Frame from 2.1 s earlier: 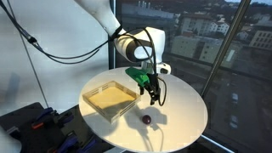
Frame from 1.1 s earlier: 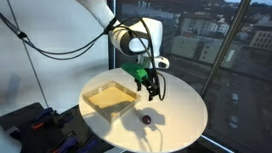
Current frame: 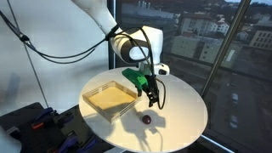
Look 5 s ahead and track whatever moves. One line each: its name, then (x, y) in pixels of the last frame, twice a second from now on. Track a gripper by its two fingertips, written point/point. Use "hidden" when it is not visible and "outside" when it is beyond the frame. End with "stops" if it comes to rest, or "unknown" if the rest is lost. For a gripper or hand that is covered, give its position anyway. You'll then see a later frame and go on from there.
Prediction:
gripper: (150, 106)/(140, 97) (152, 109)/(142, 99) (155, 111)/(145, 102) (156, 114)/(146, 104) (155, 115)/(145, 105) (154, 116)/(144, 107) (154, 118)/(144, 108) (153, 119)/(144, 110) (153, 121)/(144, 112) (153, 123)/(143, 113) (152, 124)/(143, 114)

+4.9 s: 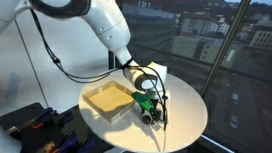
dark purple plum: (147, 119) (147, 119) (148, 119) (149, 118) (151, 116) (153, 113) (154, 108) (155, 102) (155, 97) (153, 93) (148, 90)
gripper: (152, 124)/(143, 114) (150, 123)/(145, 117) (151, 123)/(145, 117) (152, 122)/(146, 116) (155, 119)/(149, 113) (156, 116)/(150, 110) (158, 111)/(152, 105) (159, 105)/(152, 99) (159, 100)/(152, 94) (157, 96)/(150, 91) (152, 93)/(145, 88)

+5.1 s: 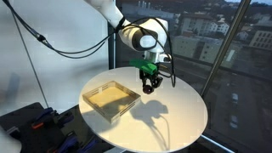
dark purple plum: (148, 89) (143, 85) (139, 81) (136, 78) (132, 78) (129, 77) (125, 77) (123, 76) (120, 75) stops
gripper: (152, 92)/(144, 87) (146, 88)/(139, 84) (142, 84)/(135, 80) (139, 80)/(132, 76) (135, 78)/(128, 75) (133, 79)/(126, 76) (129, 78)/(122, 76) (126, 78)/(118, 75) (123, 76)/(116, 74) stops

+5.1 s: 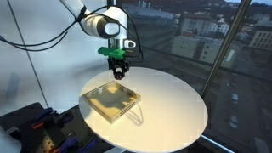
dark purple plum: (119, 76) (118, 75) (116, 74) (114, 76) (112, 79) (111, 83) (110, 87) (109, 91) (109, 93) (111, 96) (112, 97)
gripper: (123, 77)/(115, 75) (122, 77)/(114, 74) (120, 76)/(112, 74) (118, 77)/(110, 75) (116, 80)/(109, 78) (116, 84)/(109, 82) (114, 88)/(107, 86) (113, 92)/(106, 90) (113, 95)/(106, 92) (114, 97)/(107, 95) (117, 98)/(110, 96)

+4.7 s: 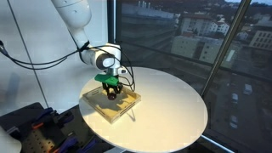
gripper: (116, 98)/(109, 95) (117, 99)/(110, 97) (116, 100)/(109, 98) (117, 100)/(109, 98) (119, 100)/(108, 96) (119, 99)/(108, 95) (120, 94)/(109, 91) (119, 89)/(108, 86) (118, 85)/(106, 82) (117, 81)/(105, 78) (118, 78)/(106, 75)

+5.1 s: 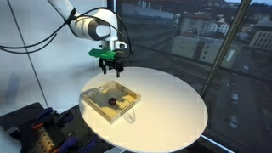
gripper: (118, 77)/(106, 74) (117, 75)/(106, 72) (117, 74)/(105, 70) (117, 74)/(105, 70) (117, 74)/(105, 71) (118, 76)/(107, 72) (120, 78)/(109, 74) (121, 82)/(110, 77) (121, 85)/(110, 80) (121, 88)/(110, 83) (121, 90)/(110, 85)

